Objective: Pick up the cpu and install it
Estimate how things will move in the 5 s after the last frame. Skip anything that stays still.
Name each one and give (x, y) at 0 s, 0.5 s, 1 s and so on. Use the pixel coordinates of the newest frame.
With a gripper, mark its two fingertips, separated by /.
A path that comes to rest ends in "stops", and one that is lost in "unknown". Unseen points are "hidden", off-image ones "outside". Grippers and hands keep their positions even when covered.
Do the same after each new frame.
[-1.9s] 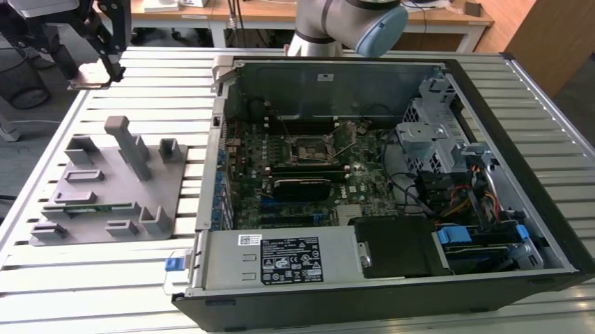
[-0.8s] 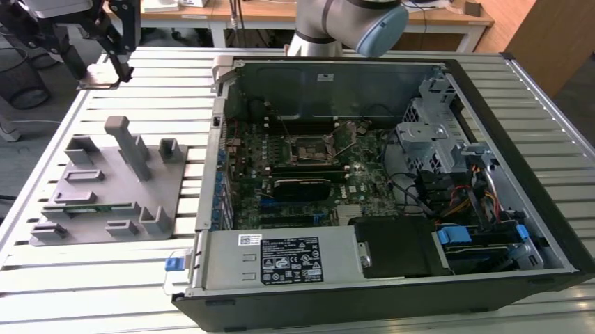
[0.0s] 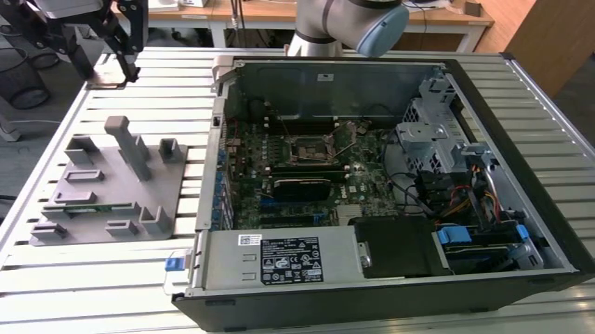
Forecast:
square silver CPU chip: (108, 76) (113, 76) (118, 76) (123, 76) (129, 76) (134, 76) (140, 76) (145, 76) (150, 76) (155, 76) (159, 77)
gripper: (132, 86)/(95, 85) (137, 86)/(99, 85) (142, 86)/(104, 85) (147, 86)/(110, 85) (153, 86)/(116, 85) (158, 86)/(121, 85) (163, 86)/(126, 85) (168, 86)/(131, 85) (173, 86)/(136, 85) (178, 86)/(141, 85) (182, 86)/(145, 85)

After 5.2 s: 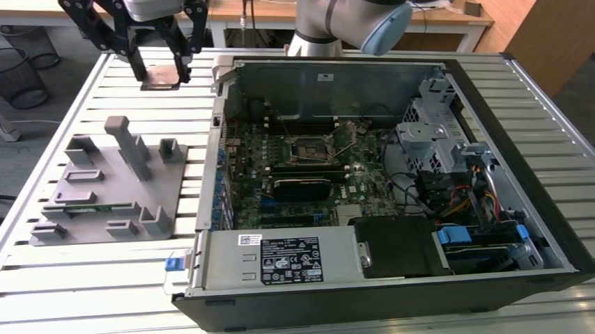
square silver CPU chip: (161, 77) (166, 77) (172, 77) (178, 77) (182, 77) (187, 77) (194, 77) (200, 77) (206, 77) (211, 77) (217, 78)
gripper: (184, 86)/(147, 85) (189, 86)/(152, 86) (193, 86)/(157, 86) (198, 86)/(162, 86) (203, 86)/(167, 86) (208, 86)/(172, 86) (214, 86)/(178, 86) (220, 86)/(185, 86) (226, 86)/(191, 86) (232, 86)/(196, 86) (237, 87)/(202, 86)

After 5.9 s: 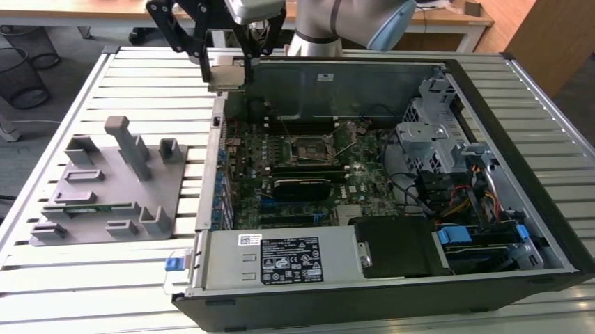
square silver CPU chip: (227, 78) (231, 78) (236, 78) (241, 78) (245, 78) (249, 78) (254, 79) (258, 79) (260, 79) (263, 79) (266, 80)
gripper: (246, 87)/(211, 86) (251, 87)/(216, 86) (255, 87)/(221, 86) (259, 87)/(224, 86) (264, 87)/(229, 86) (267, 87)/(233, 86) (272, 87)/(237, 86) (276, 87)/(241, 87) (278, 87)/(244, 87) stops

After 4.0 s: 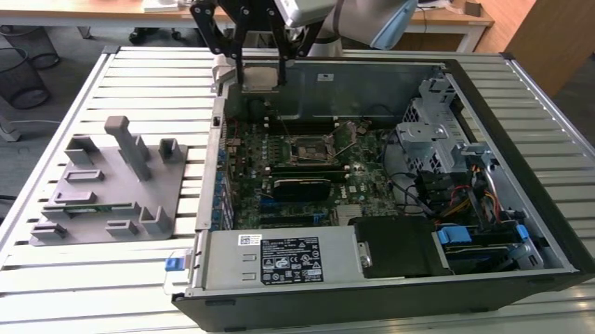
square silver CPU chip: (260, 79) (263, 79) (266, 80) (269, 80) (272, 81) (277, 81) (282, 82) (286, 82) (291, 83) (297, 82) (304, 81)
gripper: (278, 87)/(244, 87) (279, 88)/(245, 87) (280, 88)/(246, 88) (284, 89)/(250, 88) (289, 89)/(255, 88) (293, 89)/(259, 89) (296, 90)/(262, 89) (301, 90)/(267, 90) (307, 91)/(274, 90) (314, 89)/(282, 89) (318, 88)/(287, 87)

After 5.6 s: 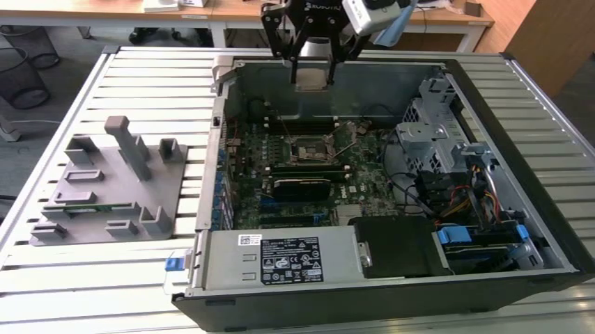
square silver CPU chip: (311, 80) (313, 79) (313, 79) (313, 80) (313, 81) (313, 82) (313, 84) (313, 87) (313, 88) (313, 91) (312, 94)
gripper: (324, 87)/(294, 86) (326, 86)/(296, 86) (326, 87)/(296, 85) (327, 88)/(297, 85) (327, 90)/(297, 85) (328, 92)/(298, 86) (328, 95)/(299, 87) (328, 97)/(300, 88) (327, 100)/(301, 89) (327, 103)/(302, 91) (326, 107)/(304, 94)

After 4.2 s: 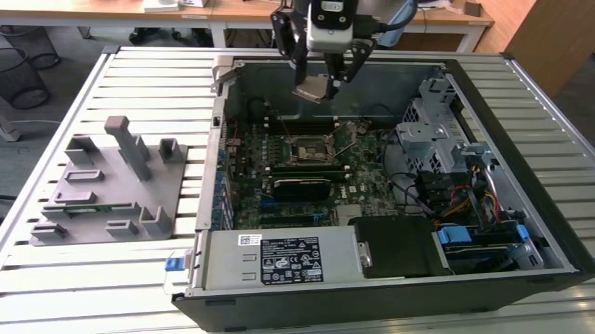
square silver CPU chip: (313, 89) (313, 92) (312, 94) (312, 96) (312, 98) (312, 100) (311, 102) (311, 104) stops
gripper: (327, 101)/(301, 90) (327, 104)/(302, 91) (326, 109)/(304, 94) (325, 112)/(305, 97) (325, 115)/(307, 99) (324, 118)/(308, 101) (322, 118)/(308, 100) (321, 115)/(307, 98) (320, 119)/(308, 101) (318, 123)/(310, 105) (317, 127)/(311, 108)

